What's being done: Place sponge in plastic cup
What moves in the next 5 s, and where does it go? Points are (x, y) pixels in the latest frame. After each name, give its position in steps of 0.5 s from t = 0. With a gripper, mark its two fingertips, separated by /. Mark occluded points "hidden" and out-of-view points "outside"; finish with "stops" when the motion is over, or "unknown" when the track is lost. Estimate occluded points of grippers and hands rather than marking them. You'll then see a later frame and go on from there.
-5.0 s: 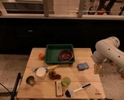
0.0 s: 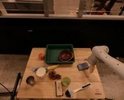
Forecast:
blue-gray sponge: (83, 67) (83, 67) (83, 67) (83, 67) (83, 67) (83, 66) (82, 66) (81, 66) (80, 65) (78, 65) (77, 65)
robot's right gripper: (90, 72)/(85, 61) (90, 72)/(85, 61) (90, 72)/(85, 62) (90, 73)/(85, 62) (89, 72)/(83, 62) (89, 72)/(83, 62) (86, 71)/(82, 65) (84, 68)/(84, 67) (86, 66)/(85, 66) (85, 65)/(84, 64) (79, 64)/(79, 64)

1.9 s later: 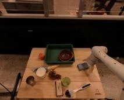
blue-gray sponge: (83, 67) (83, 67) (82, 66) (81, 66) (80, 65) (79, 65) (78, 65) (76, 66) (74, 67) (71, 68) (69, 69)
robot's right gripper: (89, 72)/(84, 62) (89, 72)/(83, 62) (87, 72)/(82, 64) (84, 68)/(84, 67) (85, 66)/(85, 66) (85, 65)/(84, 64) (81, 64)/(80, 64) (77, 65)/(77, 65) (73, 66)/(72, 66) (69, 68)/(69, 68) (68, 69)/(67, 69)

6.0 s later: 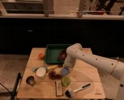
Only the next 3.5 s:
blue-gray sponge: (65, 71) (65, 72) (64, 73) (65, 75) (66, 78) (66, 82) (65, 83) (65, 82)
robot's right gripper: (68, 71)/(66, 69) (68, 72)/(65, 69) (66, 71)/(65, 70) (66, 72)/(65, 72) (67, 75)/(66, 75) (69, 80)/(64, 80) (72, 80)/(58, 81) (72, 78)/(58, 79)

